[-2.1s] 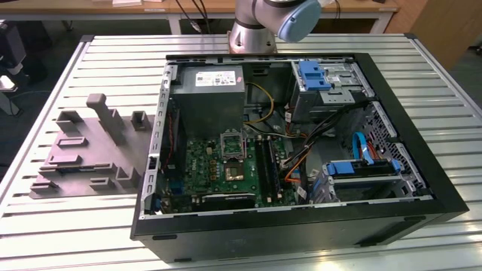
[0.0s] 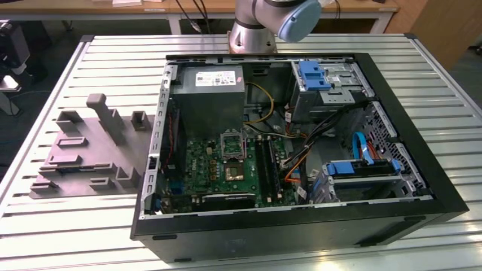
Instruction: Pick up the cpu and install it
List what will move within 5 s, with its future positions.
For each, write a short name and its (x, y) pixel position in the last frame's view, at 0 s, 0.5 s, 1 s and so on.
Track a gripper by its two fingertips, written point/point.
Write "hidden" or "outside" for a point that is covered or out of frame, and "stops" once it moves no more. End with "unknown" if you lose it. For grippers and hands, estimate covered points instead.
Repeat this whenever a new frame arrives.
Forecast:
silver square CPU chip: (8, 84) (10, 84) (11, 84) (12, 84) (14, 84) (16, 84) (17, 83) stops
gripper: (25, 90)/(1, 91) (26, 90)/(2, 91) (27, 90)/(3, 91) (28, 90)/(4, 91) (31, 90)/(7, 91) (32, 90)/(8, 90) (34, 90)/(10, 90) (35, 89)/(11, 90) stops

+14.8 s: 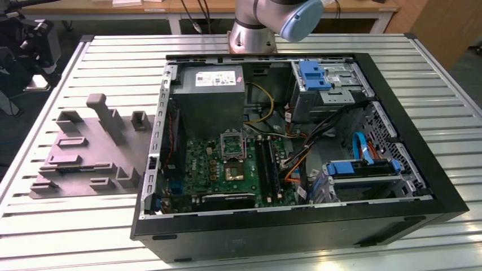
silver square CPU chip: (38, 82) (39, 82) (42, 82) (43, 82) (45, 82) (48, 82) (49, 82) (50, 82) stops
gripper: (54, 88)/(30, 89) (55, 88)/(31, 89) (58, 88)/(35, 89) (58, 88)/(35, 89) (60, 88)/(36, 89) (63, 88)/(39, 89) (65, 88)/(41, 89) (67, 88)/(43, 88) stops

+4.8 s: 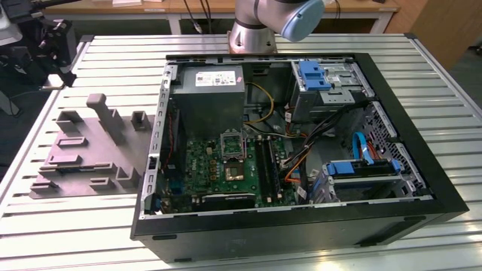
silver square CPU chip: (53, 81) (55, 81) (56, 81) (57, 81) (58, 81) (59, 81) (60, 81) (61, 81) stops
gripper: (69, 88)/(45, 88) (71, 87)/(47, 88) (71, 87)/(48, 88) (72, 87)/(48, 88) (73, 87)/(49, 88) (73, 87)/(49, 88) (74, 87)/(51, 88) (76, 87)/(52, 88) stops

